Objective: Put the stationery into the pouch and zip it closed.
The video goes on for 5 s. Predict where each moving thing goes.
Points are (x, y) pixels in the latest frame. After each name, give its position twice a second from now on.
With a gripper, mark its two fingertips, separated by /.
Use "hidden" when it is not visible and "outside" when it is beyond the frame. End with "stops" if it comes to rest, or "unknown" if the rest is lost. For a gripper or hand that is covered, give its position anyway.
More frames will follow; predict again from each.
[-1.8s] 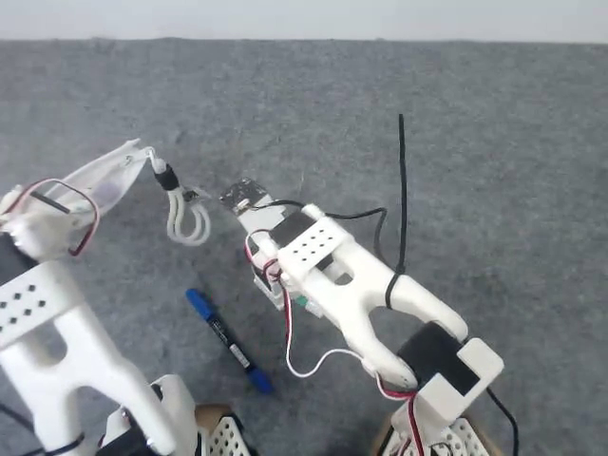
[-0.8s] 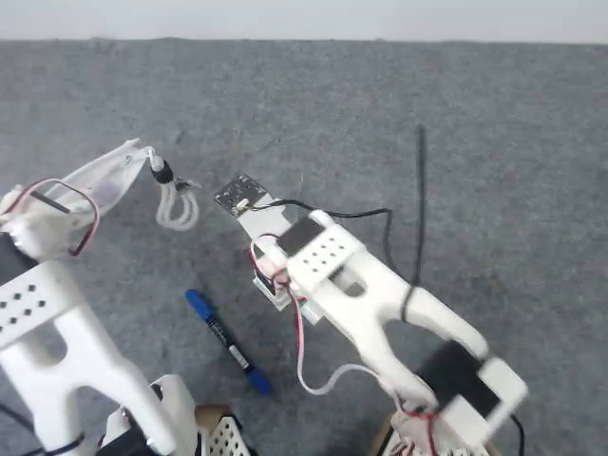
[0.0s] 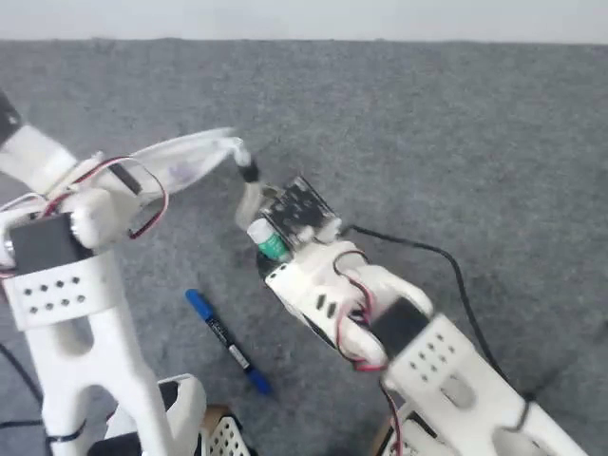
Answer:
translucent white zipper pouch: (178, 168) (209, 171) (235, 174) (235, 174) (234, 173) (232, 171) (233, 172) (232, 174) (231, 181) (195, 201) (158, 149)
green and white glue stick: (274, 245) (289, 232) (294, 213) (253, 169) (213, 138) (206, 145) (210, 145) hidden hidden hidden hidden
left gripper: (129, 180)/(135, 185) (155, 177)/(161, 181) (175, 175)/(181, 178) (175, 175)/(181, 178) (174, 176)/(181, 178) (171, 175)/(178, 178) (172, 175)/(179, 178) (172, 175)/(179, 178) (168, 179)/(175, 181) (131, 183)/(138, 187) (99, 181)/(105, 186)
right gripper: (259, 251)/(282, 236) (269, 233)/(294, 215) (269, 211)/(298, 190) (231, 168)/(266, 147) (193, 137)/(227, 120) (188, 144)/(217, 124) (189, 144)/(220, 114) (191, 146)/(228, 114) (210, 166)/(244, 141) (208, 212)/(245, 185) (233, 270)/(269, 246)

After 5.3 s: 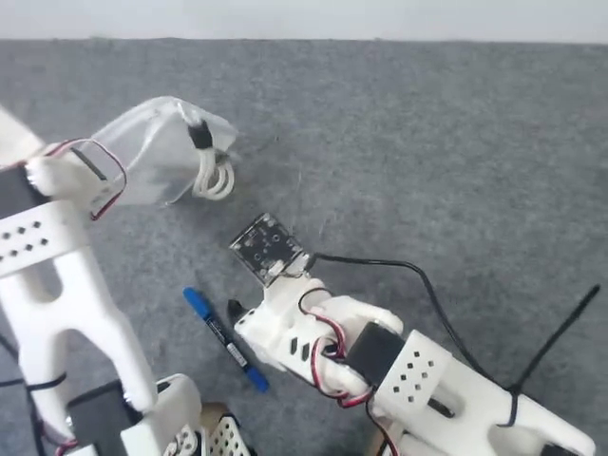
translucent white zipper pouch: (160, 152) (160, 152) (160, 152) (160, 152) (160, 152) (163, 153) (181, 158) (215, 167) (228, 171) stops
blue marker pen: (228, 341) (228, 341) (228, 341) (232, 338) (241, 334) (263, 337) (271, 319) (261, 282) (252, 245) (251, 197) (254, 164)
left gripper: (96, 181)/(102, 186) (95, 181)/(101, 186) (95, 181)/(101, 186) (95, 181)/(101, 186) (95, 181)/(101, 186) (99, 181)/(105, 185) (120, 180)/(126, 184) (157, 180)/(164, 183) (172, 180)/(179, 182) stops
right gripper: (230, 300)/(264, 276) (218, 312)/(247, 285) (203, 322)/(235, 297) (206, 325)/(233, 305) (222, 321)/(238, 310) (240, 314)/(250, 306) (247, 293)/(258, 285) (239, 255)/(253, 244) (233, 219)/(249, 207) (238, 177)/(258, 166) (245, 150)/(269, 139)

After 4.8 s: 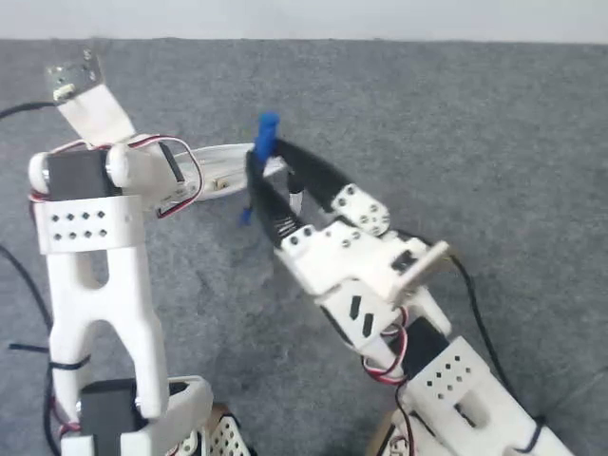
blue marker pen: (257, 168) (249, 158) (241, 148) (243, 169) (239, 177) (236, 183) stops
right gripper: (249, 152)/(274, 141) (240, 147)/(262, 136) (231, 142)/(250, 132) (228, 158)/(259, 129) (228, 172)/(256, 144) (250, 175)/(278, 145) (259, 200)/(287, 176) (277, 199)/(302, 182) (278, 184)/(304, 167) (277, 180)/(302, 166) (280, 185)/(300, 174)

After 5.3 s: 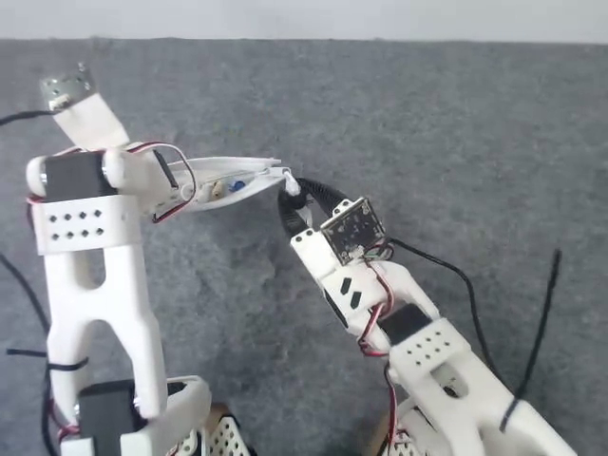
translucent white zipper pouch: (224, 183) (228, 186) (231, 188) (256, 186) (323, 223) (321, 236) (337, 220) (359, 196) (359, 195) (359, 195) (367, 192)
green and white glue stick: hidden hidden hidden hidden hidden (337, 209) (347, 196) (351, 181) (351, 181) (351, 180) hidden
blue marker pen: (236, 187) hidden hidden (269, 223) hidden hidden hidden hidden hidden hidden hidden
left gripper: (168, 187)/(175, 190) (181, 185)/(200, 183) (194, 183)/(226, 177) (230, 193)/(284, 203) (260, 205)/(320, 225) (249, 209)/(304, 230) (245, 212)/(300, 232) (231, 220)/(290, 240) (232, 221)/(291, 241) (234, 224)/(303, 253) (238, 227)/(308, 259)
right gripper: (281, 189)/(298, 179) (264, 241)/(281, 226) (247, 293)/(264, 274) (252, 296)/(272, 276) (254, 308)/(275, 287) (261, 301)/(285, 276) (288, 272)/(312, 249) (320, 232)/(350, 219) (320, 229)/(350, 216) (320, 229)/(350, 216) (325, 227)/(355, 215)

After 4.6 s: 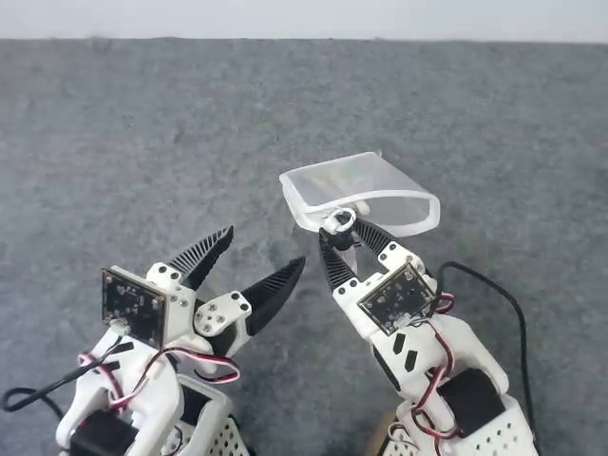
translucent white zipper pouch: (359, 195) (369, 192) (373, 192) (371, 197) (367, 215) (363, 233) (362, 236) (364, 237) (364, 243) (358, 265) (359, 265)
left gripper: (234, 225)/(306, 256) (239, 227)/(308, 260) (252, 233)/(318, 270) (272, 243)/(334, 287) (279, 249)/(337, 297) (287, 254)/(340, 308) (289, 256)/(340, 310) (286, 256)/(340, 309) (284, 256)/(339, 308) (286, 256)/(339, 308) (291, 259)/(340, 309)
right gripper: (320, 229)/(350, 216) (326, 227)/(356, 214) (329, 228)/(360, 216) (331, 231)/(362, 220) (326, 259)/(355, 244) (322, 287)/(349, 267) (321, 292)/(348, 272) (325, 290)/(352, 270) (327, 295)/(354, 275) (320, 326)/(346, 301) (320, 326)/(346, 301)

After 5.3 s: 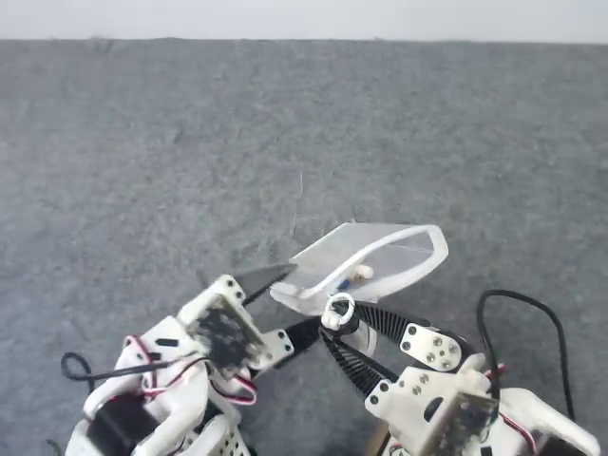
translucent white zipper pouch: (360, 266) (359, 261) (353, 246) (355, 240) (351, 231) (349, 231) (351, 231) (357, 231) (356, 229) (347, 222) (343, 220)
blue marker pen: (342, 281) (340, 277) (337, 263) hidden hidden hidden hidden hidden hidden hidden hidden
left gripper: (298, 265)/(342, 310) (313, 274)/(332, 300) (311, 273)/(321, 287) (315, 266)/(324, 282) (310, 256)/(317, 272) (310, 256)/(318, 272) (312, 257)/(319, 272) (315, 257)/(321, 273) (312, 254)/(317, 270) (300, 252)/(309, 267) (297, 252)/(308, 266)
right gripper: (320, 326)/(346, 301) (320, 326)/(346, 301) (326, 297)/(356, 276) (345, 251)/(375, 235) (357, 221)/(387, 208) (384, 201)/(415, 191) (407, 188)/(437, 180) (434, 176)/(462, 169) (440, 172)/(467, 166) (425, 192)/(489, 173) (385, 206)/(451, 175)

